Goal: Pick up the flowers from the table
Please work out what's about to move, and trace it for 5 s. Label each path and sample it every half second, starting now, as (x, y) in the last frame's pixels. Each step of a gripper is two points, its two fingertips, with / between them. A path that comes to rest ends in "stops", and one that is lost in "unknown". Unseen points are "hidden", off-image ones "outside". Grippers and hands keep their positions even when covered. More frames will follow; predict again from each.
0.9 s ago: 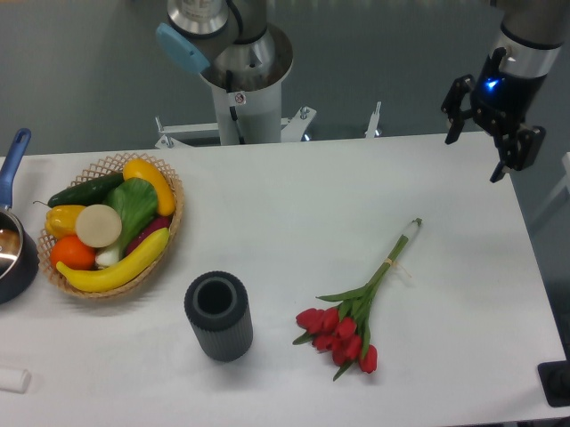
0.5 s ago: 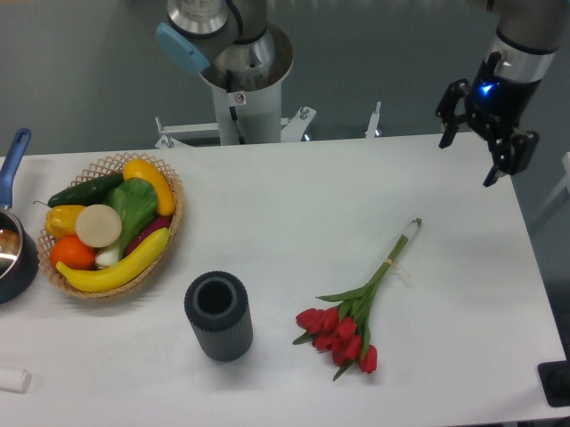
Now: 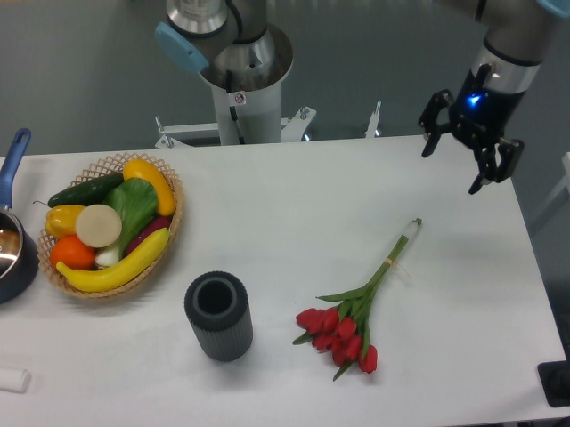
gripper: (470, 191)/(427, 157) (426, 218)/(384, 184) (408, 255)/(367, 222) (393, 278)/(354, 247) (399, 288)/(361, 258) (396, 289)/(358, 261) (386, 289)/(359, 269) (383, 288)/(369, 279) (380, 286)/(373, 282) (391, 284)/(384, 280) (385, 281)/(377, 277)

